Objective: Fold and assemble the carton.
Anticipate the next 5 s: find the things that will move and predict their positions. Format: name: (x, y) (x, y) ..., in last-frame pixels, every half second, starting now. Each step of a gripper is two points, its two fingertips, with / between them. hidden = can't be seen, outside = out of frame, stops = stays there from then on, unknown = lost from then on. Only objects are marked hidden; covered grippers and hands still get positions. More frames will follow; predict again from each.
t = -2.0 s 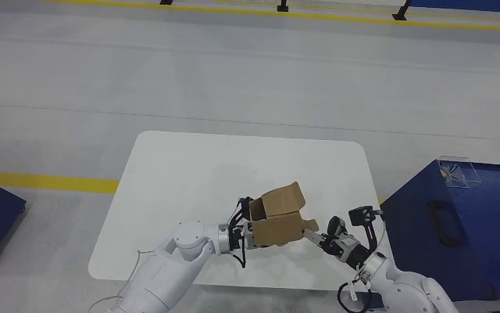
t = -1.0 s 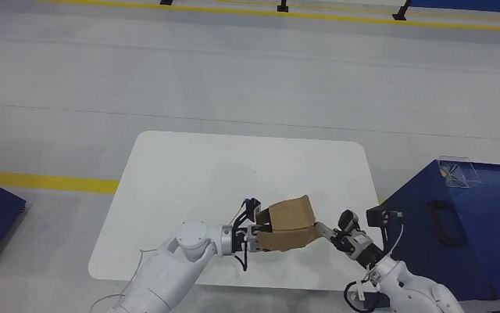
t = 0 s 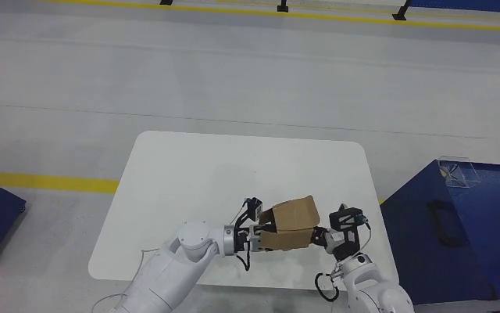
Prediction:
robot's right gripper: (297, 219)/(341, 208) (295, 219)/(339, 208) (326, 213)/(358, 210) (318, 232)/(349, 229) (299, 241)/(324, 234) (314, 234)/(332, 227) (318, 230)/(335, 222) (311, 230)/(331, 222) (308, 231)/(329, 223) (315, 228)/(337, 224) (306, 231)/(327, 224)

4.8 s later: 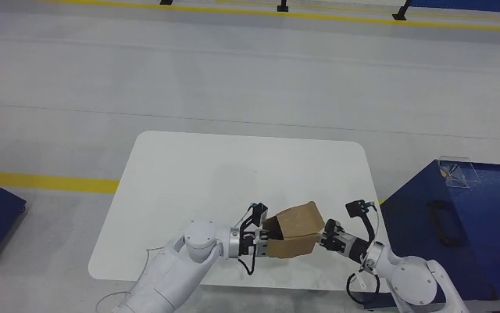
brown cardboard carton: (293, 231) (295, 230) (295, 226) (295, 225) (315, 217) (290, 218) (247, 228) (252, 232) stops
robot's left gripper: (302, 244)/(302, 244) (304, 243)/(304, 243) (305, 239)/(305, 239) (304, 235)/(304, 235) (331, 231)/(331, 231) (311, 228)/(311, 227) (270, 229)/(269, 229) (286, 233)/(266, 226) (326, 243)/(294, 194) (321, 247)/(295, 197) (322, 249)/(299, 198)
robot's right gripper: (304, 233)/(325, 227) (308, 230)/(327, 224) (395, 201)/(412, 207) (398, 206)/(414, 214) (398, 206)/(414, 214) (398, 206)/(414, 214) (398, 206)/(414, 214) (398, 206)/(414, 214) (398, 206)/(414, 214) (398, 206)/(414, 214) (394, 204)/(411, 211)

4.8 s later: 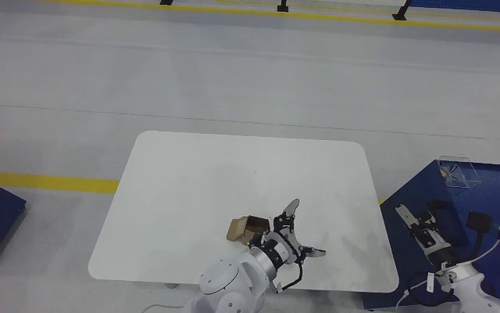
robot's left gripper: (321, 247)/(295, 197) (284, 271)/(287, 220) (265, 294)/(265, 244) (256, 280)/(255, 233) (256, 278)/(255, 232) (259, 276)/(255, 230) (261, 276)/(255, 230) (262, 271)/(256, 224) (251, 245)/(243, 213) (233, 246)/(229, 214) (238, 246)/(229, 216)
robot's right gripper: (398, 206)/(414, 214) (341, 192)/(371, 193) (273, 204)/(307, 192) (261, 216)/(295, 202) (258, 220)/(292, 207) (258, 218)/(292, 205) (259, 211)/(294, 198) (261, 212)/(295, 201) (264, 209)/(298, 199) (259, 217)/(294, 202) (254, 224)/(289, 207)

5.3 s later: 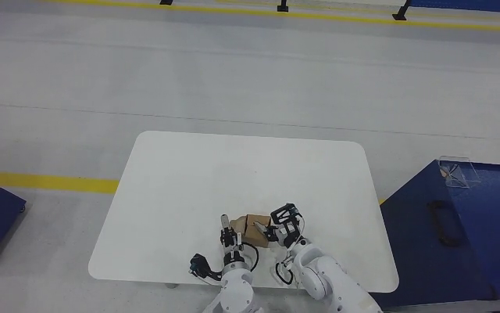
brown cardboard carton: (252, 230) (251, 230) (246, 228) (252, 222) (256, 226) (257, 225) (258, 224) (258, 223) (263, 219) stops
robot's left gripper: (234, 244)/(223, 215) (234, 242)/(217, 215) (231, 233)/(203, 215) (238, 225)/(209, 210) (234, 232)/(211, 211) (239, 231)/(215, 209) (239, 227)/(213, 206) (242, 219)/(217, 198) (246, 209)/(223, 189) (250, 209)/(226, 193) (256, 216)/(233, 199)
robot's right gripper: (253, 224)/(288, 207) (252, 225)/(287, 207) (252, 227)/(287, 208) (257, 225)/(292, 207) (260, 225)/(295, 208) (259, 226)/(294, 208) (259, 225)/(293, 207) (258, 224)/(293, 206) (259, 224)/(295, 206) (293, 200)/(331, 192) (273, 206)/(302, 185)

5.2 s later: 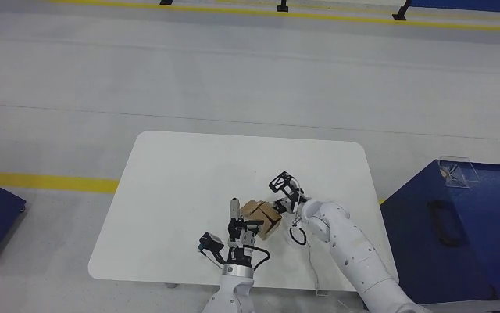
brown cardboard carton: (261, 219) (252, 225) (247, 229) (247, 229) (247, 229) (247, 230) (247, 230) (246, 229) (243, 226) (255, 228) (263, 230)
robot's left gripper: (256, 216)/(233, 199) (256, 216)/(233, 199) (255, 215)/(232, 198) (229, 223)/(202, 217) (235, 232)/(229, 229) (235, 237)/(242, 226) (228, 235)/(236, 219) (224, 231)/(225, 214) (219, 220)/(212, 210) (233, 218)/(223, 213) (243, 222)/(236, 214)
robot's right gripper: (264, 206)/(291, 183) (238, 209)/(261, 180) (236, 190)/(266, 169) (268, 210)/(302, 190) (253, 217)/(287, 192) (248, 220)/(280, 195) (249, 221)/(280, 196) (248, 223)/(279, 197) (248, 223)/(279, 197) (251, 219)/(283, 193) (282, 207)/(316, 186)

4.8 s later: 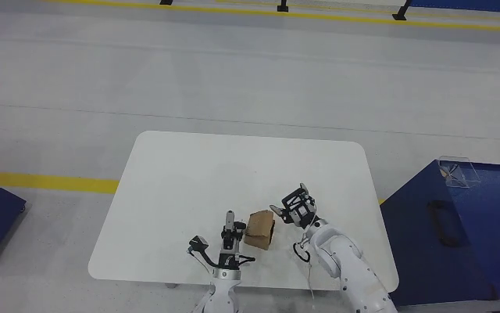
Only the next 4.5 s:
brown cardboard carton: (260, 229) (267, 232) (267, 232) (268, 231) (273, 230) (277, 229) stops
robot's left gripper: (237, 219)/(229, 212) (247, 225)/(243, 219) (245, 227)/(247, 216) (239, 236)/(259, 217) (255, 240)/(271, 224) (263, 236)/(273, 226) stops
robot's right gripper: (269, 208)/(302, 186) (293, 204)/(329, 186) (288, 203)/(324, 185) (283, 206)/(319, 185) (290, 206)/(325, 186) (287, 207)/(322, 187) (285, 204)/(321, 185) (281, 209)/(316, 189) (279, 213)/(313, 192) (283, 208)/(317, 189)

